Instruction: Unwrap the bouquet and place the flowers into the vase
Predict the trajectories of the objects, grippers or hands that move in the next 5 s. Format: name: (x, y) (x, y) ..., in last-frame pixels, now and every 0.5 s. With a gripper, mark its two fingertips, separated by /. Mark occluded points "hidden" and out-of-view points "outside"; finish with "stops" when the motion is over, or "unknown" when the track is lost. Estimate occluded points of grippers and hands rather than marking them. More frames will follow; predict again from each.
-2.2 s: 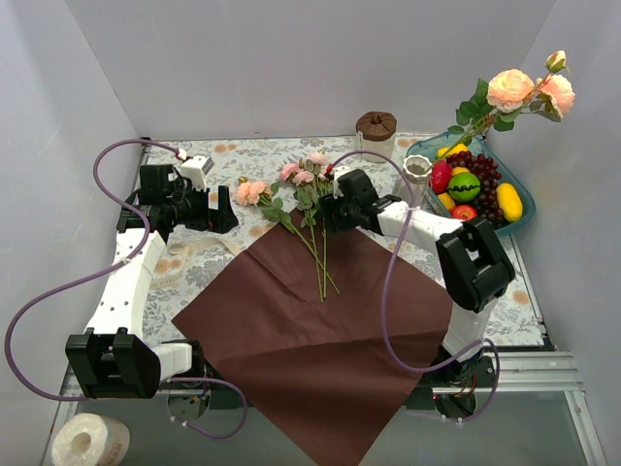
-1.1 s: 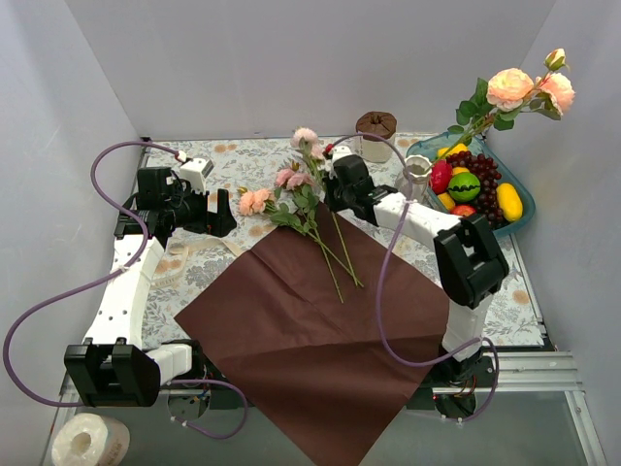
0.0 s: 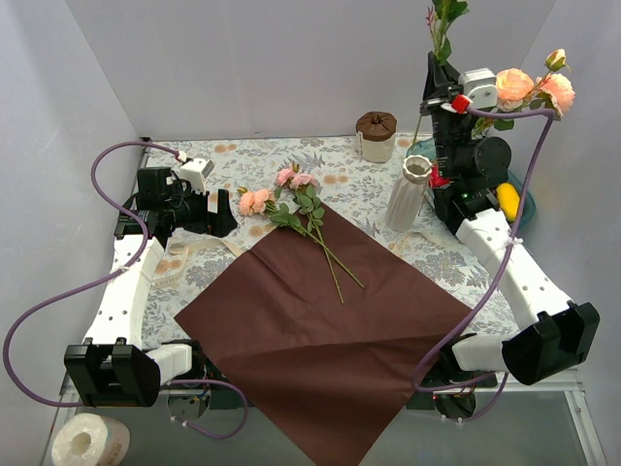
pale pink rose stem: (439, 39) (441, 60) (424, 89) (419, 102) (414, 116) (412, 121) stops
peach rose stem: (287, 222) (287, 222) (287, 222) (287, 222) (287, 222) (287, 222) (287, 222) (284, 225) (280, 229) (272, 222) (274, 147)
robot's right gripper: (435, 51)/(435, 51) (439, 77)/(440, 77) (419, 110)/(437, 108) (405, 115)/(434, 110) (321, 166)/(343, 149) (301, 245)/(311, 227) (293, 242)/(302, 227) (292, 239)/(301, 226) (292, 239)/(298, 231) (279, 233)/(280, 231) (272, 153)/(274, 151)

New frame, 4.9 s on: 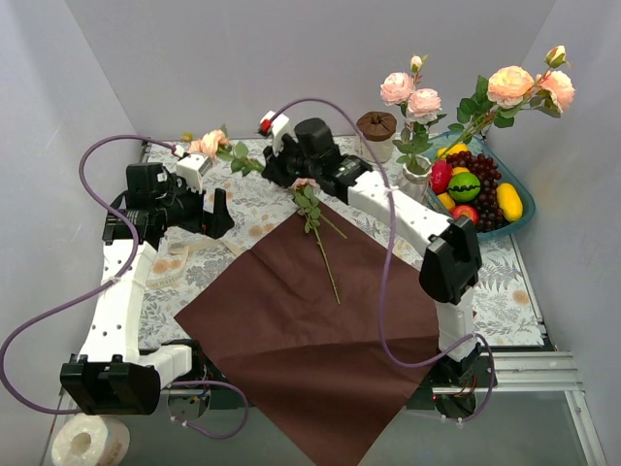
peach rose stem: (252, 168) (391, 45) (441, 58) (455, 64) (450, 68) (444, 69) (429, 93) (410, 131) (401, 141) stops
robot's right gripper: (264, 173)/(265, 171) (400, 56)/(404, 54) (440, 70)/(443, 70) (447, 84)/(450, 83) (451, 85)/(454, 84) (446, 79)/(449, 79) (436, 95)/(439, 94) (423, 121)/(461, 117) (354, 133)/(393, 110) (302, 225)/(322, 205) (303, 226)/(323, 211)

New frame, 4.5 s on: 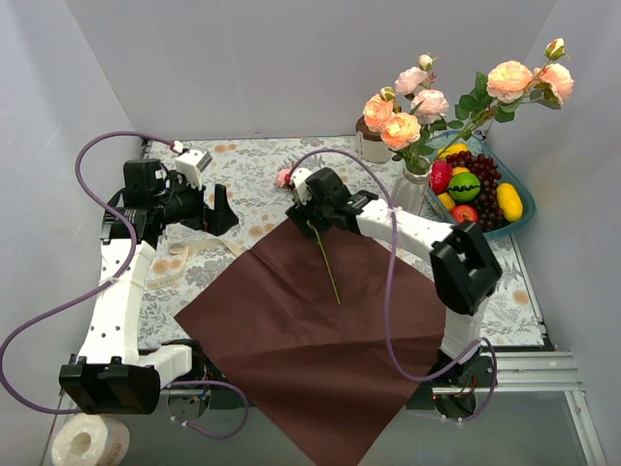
deep pink rose stem: (309, 217) (309, 217) (309, 216) (337, 174) (386, 103) (422, 57) (431, 65) (438, 70) (444, 74) (442, 86) (432, 104)
robot's left gripper: (208, 207)/(238, 218) (208, 207)/(237, 219) (208, 211)/(237, 223) (205, 220)/(235, 232) (203, 212)/(234, 223) (203, 207)/(234, 217) (203, 203)/(234, 212) (202, 201)/(234, 210) stops
robot's right gripper: (304, 230)/(323, 211) (304, 227)/(323, 212) (309, 228)/(323, 220) (309, 222)/(309, 222) (288, 135)/(288, 135) (419, 74)/(419, 74) (476, 62)/(476, 62) (456, 78)/(456, 78) (441, 98)/(441, 98) (434, 103)/(434, 103) (422, 109)/(464, 105)

